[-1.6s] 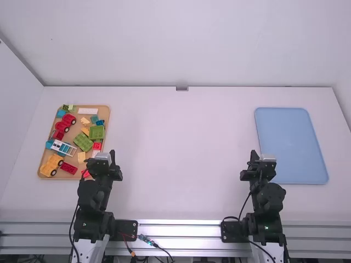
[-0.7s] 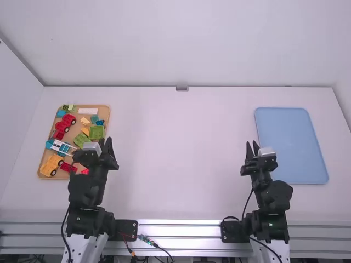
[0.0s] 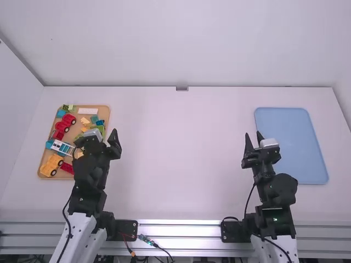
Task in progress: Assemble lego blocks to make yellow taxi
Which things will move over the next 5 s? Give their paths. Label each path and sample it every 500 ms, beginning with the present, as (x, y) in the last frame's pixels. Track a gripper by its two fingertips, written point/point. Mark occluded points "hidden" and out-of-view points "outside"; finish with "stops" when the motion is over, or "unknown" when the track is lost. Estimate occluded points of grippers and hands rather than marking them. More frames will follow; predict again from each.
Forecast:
robot's left gripper: (101, 132)/(115, 130) (103, 138)/(122, 134) (100, 137)/(122, 132) (85, 137)/(108, 129) (79, 129)/(104, 126) (61, 126)/(88, 126) (47, 136)/(72, 136) (28, 138)/(53, 139) (29, 142)/(53, 145) (40, 147)/(61, 153) (40, 152)/(61, 159)
robot's right gripper: (246, 134)/(255, 132) (245, 129)/(258, 127) (240, 114)/(260, 112) (233, 110)/(260, 105) (229, 99)/(257, 92) (223, 108)/(246, 102) (220, 115)/(242, 109) (220, 113)/(242, 107) (220, 112)/(242, 106) stops

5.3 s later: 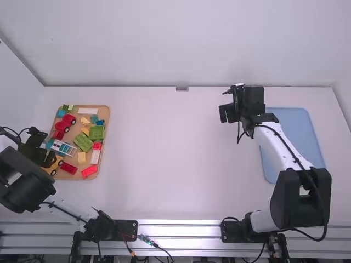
yellow wheeled car base: (52, 165) (52, 165) (52, 165) (52, 165) (52, 165) (53, 163) (52, 155) (52, 147) (60, 131) (116, 112) (158, 127)
robot's left gripper: (35, 154)/(56, 160) (42, 158)/(61, 164) (45, 159)/(63, 165) (52, 158)/(61, 161) (51, 157)/(64, 161) (51, 157)/(62, 161) (52, 157)/(62, 161) (56, 152)/(65, 156) (63, 124)/(72, 130) (116, 105)/(123, 112) (168, 114)/(171, 125)
robot's right gripper: (220, 109)/(242, 103) (220, 109)/(242, 104) (216, 109)/(238, 104) (216, 109)/(238, 104) (216, 110)/(238, 104) (217, 110)/(238, 105) (217, 110)/(238, 105) (217, 111)/(239, 104) (217, 111)/(239, 104) (220, 108)/(242, 102) (231, 107)/(254, 103)

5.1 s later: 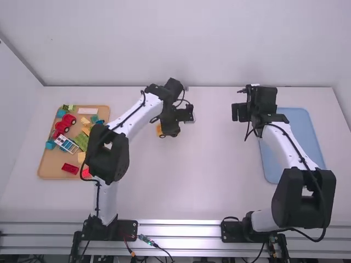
yellow wheeled car base: (167, 130) (171, 147) (179, 155) stops
robot's left gripper: (172, 122)/(174, 133) (176, 141)/(177, 152) (185, 150)/(185, 161) (182, 147)/(183, 166) (162, 106)/(168, 126) (78, 107)/(100, 107) (79, 144)/(100, 138) (65, 147)/(88, 141) (65, 163)/(88, 157) (74, 157)/(92, 157) (72, 158)/(91, 156)
robot's right gripper: (233, 108)/(256, 105) (233, 113)/(255, 110) (228, 115)/(250, 111) (229, 115)/(250, 111) (229, 114)/(250, 110) (224, 111)/(246, 107) (221, 109)/(243, 104) (219, 109)/(240, 104) (217, 106)/(238, 100) stops

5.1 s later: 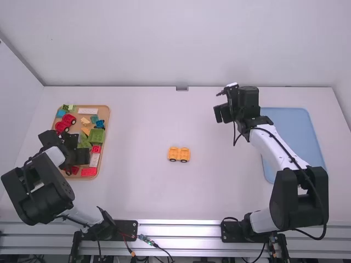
light yellow brick: hidden hidden hidden hidden hidden hidden hidden hidden (95, 140) (129, 145) (146, 150)
robot's left gripper: (72, 158)/(90, 156) (72, 158)/(88, 157) (75, 161)/(89, 159) (77, 159)/(91, 158) (79, 160)/(90, 159) (80, 160)/(88, 159) (81, 160)/(87, 159) (79, 160)/(85, 158) (92, 138)/(98, 139) (139, 146)/(142, 151) (146, 148)/(149, 153)
robot's right gripper: (215, 108)/(236, 100) (215, 111)/(236, 102) (216, 109)/(238, 100) (216, 110)/(238, 101) (216, 110)/(238, 101) (216, 110)/(238, 101) (216, 110)/(238, 101) (216, 110)/(238, 100) (216, 111)/(238, 101) (220, 114)/(240, 103) (213, 134)/(229, 119)

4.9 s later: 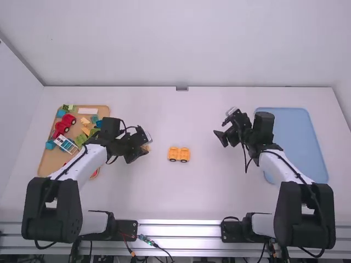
yellow wheeled car base: (179, 155) (179, 155) (173, 153) (173, 153) (172, 152) (172, 152) (171, 152) (174, 153) (179, 156) stops
light yellow brick: (145, 149) (153, 152) (159, 150) (158, 148) (157, 146) (156, 145) (155, 145) (155, 145) (163, 150) (170, 155) (172, 159)
robot's left gripper: (144, 145)/(147, 151) (153, 149)/(154, 154) (160, 146)/(161, 152) (157, 143)/(159, 148) (155, 140)/(157, 146) (155, 141)/(157, 146) (155, 141)/(157, 146) (155, 141)/(156, 147) (159, 145)/(160, 150) (171, 149)/(171, 155) (171, 156)/(171, 161)
robot's right gripper: (215, 130)/(231, 115) (197, 148)/(208, 129) (184, 157)/(189, 138) (183, 157)/(189, 137) (176, 163)/(186, 145) (170, 158)/(180, 141) (165, 161)/(173, 144) (174, 159)/(178, 149) (181, 160)/(182, 149) (185, 164)/(188, 153) (184, 162)/(185, 150)

